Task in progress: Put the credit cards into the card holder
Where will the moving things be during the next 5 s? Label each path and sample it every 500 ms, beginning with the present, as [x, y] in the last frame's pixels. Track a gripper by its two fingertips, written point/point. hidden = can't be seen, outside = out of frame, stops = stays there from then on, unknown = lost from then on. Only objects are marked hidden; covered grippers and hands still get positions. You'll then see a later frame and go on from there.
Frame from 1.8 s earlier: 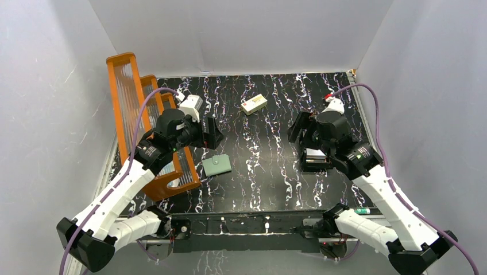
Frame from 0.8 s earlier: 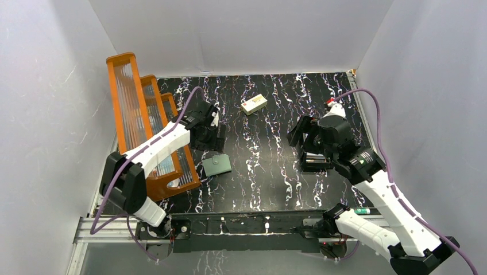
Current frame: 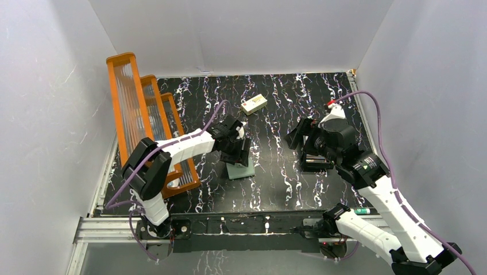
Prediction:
green card holder: [240, 169] [243, 169] [243, 169] [242, 169] [246, 163] [249, 156] [249, 151] [249, 146] [248, 142] [251, 132] [254, 124]
robot's left gripper: [234, 163]/[247, 165] [223, 136]/[242, 139] [199, 131]/[221, 135] [194, 135]/[217, 137] [201, 137]/[220, 139] [213, 138]/[230, 144] [231, 140]/[242, 152] [237, 135]/[244, 155] [242, 147]/[243, 148] [238, 134]/[238, 134] [240, 122]/[241, 123]
robot's right gripper: [285, 137]/[305, 141] [270, 154]/[278, 155] [242, 163]/[249, 164] [241, 165]/[246, 165] [247, 159]/[247, 159] [252, 140]/[252, 140] [252, 139]/[252, 139] [249, 142]/[249, 142] [247, 141]/[247, 141] [256, 133]/[269, 139] [253, 135]/[265, 142]

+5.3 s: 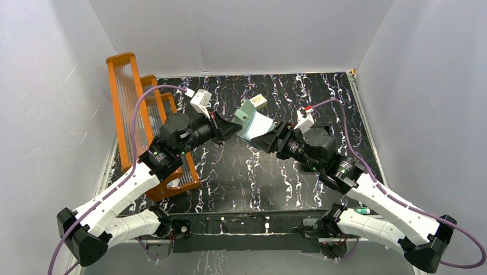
green card holder: [253, 125] [253, 127] [255, 132] [256, 137] [254, 135] [256, 140] [264, 158] [266, 172] stops
robot's left gripper: [241, 125]/[242, 125] [242, 127]/[243, 128] [245, 131]/[245, 131] [247, 135]/[247, 136] [246, 134]/[246, 134] [245, 137]/[250, 138] [238, 153]/[247, 154] [232, 161]/[243, 161] [238, 164]/[248, 164] [245, 163]/[255, 163] [249, 168]/[251, 167]
robot's right gripper: [252, 139]/[262, 144] [248, 133]/[257, 140] [247, 128]/[253, 132] [248, 132]/[253, 135] [255, 133]/[255, 133] [258, 137]/[258, 137] [264, 158]/[264, 158] [257, 172]/[257, 172] stops

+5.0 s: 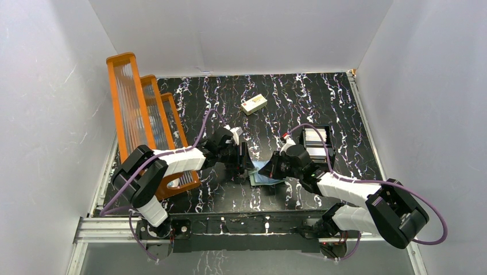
robot's left gripper: [245, 168]/[254, 168] [250, 168]/[251, 168] [244, 171]/[255, 171] [247, 170]/[261, 171] [257, 168]/[259, 168] [260, 169]/[261, 169] [260, 168]/[261, 168] [254, 169]/[255, 169] stops
robot's right gripper: [259, 171]/[259, 171] [262, 175]/[266, 176] [265, 173]/[268, 174] [269, 176]/[271, 177] [269, 176]/[271, 177] [260, 173]/[267, 175] [262, 175]/[266, 176] [265, 176]/[270, 178] [268, 172]/[279, 175] [267, 171]/[279, 173] [257, 172]/[262, 173]

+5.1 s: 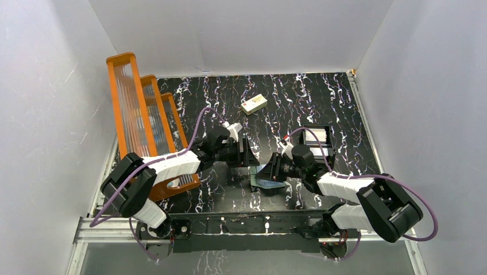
robot's right gripper: [256, 175]/[259, 176] [256, 175]/[259, 177] [258, 161]/[265, 162] [302, 136]/[309, 142] [318, 132]/[325, 140] [318, 134]/[321, 143] [317, 137]/[318, 143] [319, 134]/[320, 140] [317, 137]/[318, 145] [320, 136]/[320, 139] [320, 141]/[320, 141]

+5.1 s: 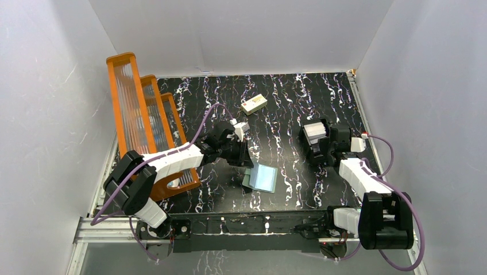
grey credit card: hidden hidden hidden [280, 152] [267, 164] [262, 171] [258, 175] [258, 172] [268, 161] [271, 163] [272, 162]
robot's left gripper: [252, 166]/[254, 166] [250, 164]/[251, 164] [248, 164]/[252, 163] [237, 166]/[244, 166] [236, 169]/[238, 169] [236, 171]/[238, 171] [236, 171]/[238, 171] [236, 171]/[237, 171] [238, 164]/[240, 165] stops
robot's right gripper: [320, 142]/[320, 142] [322, 140]/[322, 140] [317, 139]/[317, 139] [281, 155]/[281, 155] [263, 165]/[263, 165] [263, 172]/[263, 172] [261, 174]/[261, 174] [264, 172]/[264, 172] [274, 163]/[274, 163] [279, 162]/[279, 162] [275, 163]/[275, 163]

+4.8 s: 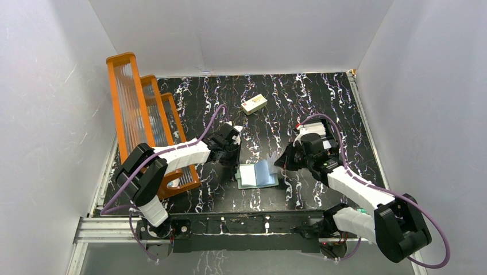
robot's left gripper: [238, 166]/[239, 167] [237, 162]/[243, 163] [250, 155]/[257, 155] [249, 170]/[251, 170] [247, 171]/[250, 171] [247, 171]/[249, 171] [247, 170]/[249, 171] [247, 171]/[249, 171] [247, 171]/[249, 171] [247, 171]/[251, 171] [252, 157]/[260, 156]

